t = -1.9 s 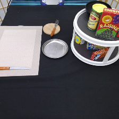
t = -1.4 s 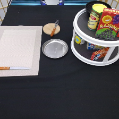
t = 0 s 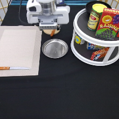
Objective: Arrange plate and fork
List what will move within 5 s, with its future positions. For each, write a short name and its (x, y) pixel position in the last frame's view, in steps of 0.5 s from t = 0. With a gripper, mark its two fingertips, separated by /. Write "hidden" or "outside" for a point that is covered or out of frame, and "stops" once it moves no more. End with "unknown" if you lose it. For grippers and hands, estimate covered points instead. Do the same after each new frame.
round metal plate: (55, 48) (55, 48) (55, 48) (55, 48) (53, 48) (47, 47) (36, 47) (27, 46) (19, 46) (13, 46) (13, 46)
gripper: (42, 31)/(57, 30) (44, 39)/(58, 38) (48, 45)/(61, 45) (48, 48)/(60, 46) (46, 48)/(58, 46) (39, 47)/(51, 46) (29, 46)/(41, 46) (21, 47)/(32, 48) (12, 46)/(24, 48) (5, 45)/(16, 48) (6, 43)/(18, 46)

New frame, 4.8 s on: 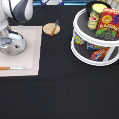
gripper: (4, 44)/(16, 47) (9, 39)/(23, 42) (17, 33)/(31, 37) (28, 30)/(41, 33) (37, 27)/(49, 30) (42, 27)/(55, 28) (44, 25)/(56, 27) (45, 27)/(56, 29) (47, 30)/(58, 31) (46, 30)/(57, 31) (49, 30)/(54, 31)

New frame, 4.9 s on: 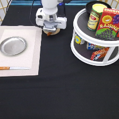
fork with wooden handle: (53, 28) (52, 26) (47, 22) (38, 18) (33, 17) (33, 18) (33, 18) (31, 20) (24, 22) (20, 26) (19, 28)
gripper: (49, 30)/(55, 31) (52, 30)/(53, 30) (45, 25)/(46, 25) (35, 21)/(37, 21) (30, 19)/(32, 20) (29, 19)/(31, 20) (30, 20)/(31, 21) (28, 20)/(28, 21) (21, 22)/(21, 23) (16, 26)/(16, 27) (16, 29)/(15, 30)

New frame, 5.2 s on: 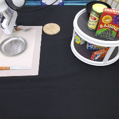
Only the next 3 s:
gripper: (16, 29)/(15, 30) (16, 29)/(16, 30) (16, 29)/(15, 31) (16, 30)/(16, 31) (17, 30)/(17, 31) (17, 29)/(16, 32) (16, 24)/(14, 31)

